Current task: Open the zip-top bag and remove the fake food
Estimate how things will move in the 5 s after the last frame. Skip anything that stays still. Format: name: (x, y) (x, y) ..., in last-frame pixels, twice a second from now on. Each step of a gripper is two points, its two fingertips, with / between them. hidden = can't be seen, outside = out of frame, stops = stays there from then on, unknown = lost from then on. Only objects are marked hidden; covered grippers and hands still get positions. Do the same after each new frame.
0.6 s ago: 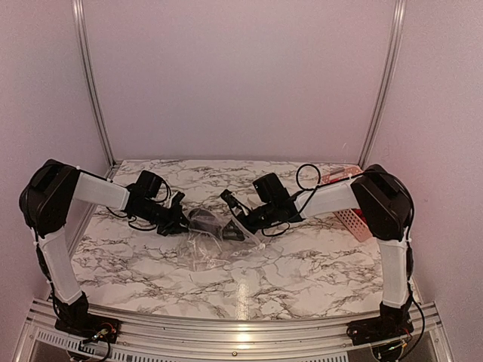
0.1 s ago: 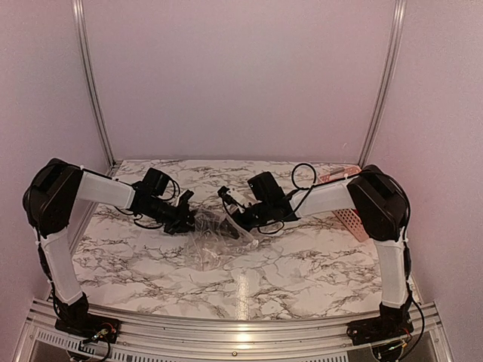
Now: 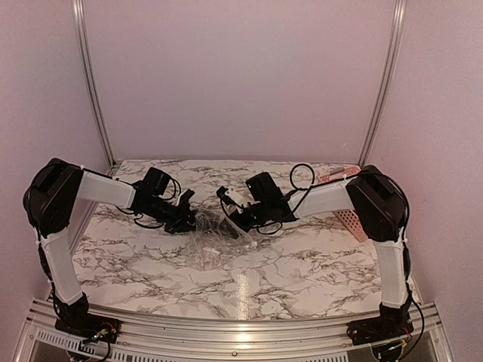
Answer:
clear zip-top bag: (217, 240) (214, 239) (211, 238) (209, 238) (210, 237) (201, 230) (203, 224) stops
dark purple fake eggplant: (214, 225) (213, 224) (212, 224) (211, 224) (214, 224) (223, 225) (251, 216) (309, 179) (352, 163) (360, 176) (357, 178)
robot's left gripper: (203, 229)/(203, 229) (187, 223)/(187, 223) (185, 222)/(185, 222) (194, 226)/(194, 226) (195, 228)/(195, 228) (175, 220)/(175, 220) (168, 219)/(168, 219) stops
robot's right gripper: (216, 232)/(227, 222) (223, 235)/(227, 231) (222, 236)/(230, 227) (214, 241)/(225, 228) (216, 236)/(222, 229) (231, 239)/(237, 231) (255, 233)/(261, 227) (308, 196)/(316, 193) (356, 167)/(364, 168) (360, 186)/(369, 185) (355, 177)/(369, 176)

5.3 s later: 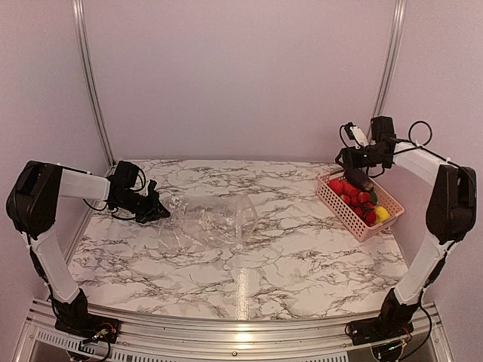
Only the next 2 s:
robot's left gripper: (170, 215)/(170, 215) (170, 212)/(180, 210) (143, 181)/(169, 181) (120, 189)/(148, 184) (118, 209)/(144, 204)
robot's right gripper: (336, 161)/(350, 159) (309, 168)/(322, 166) (300, 178)/(316, 174) (314, 190)/(331, 185) (318, 201)/(335, 196)

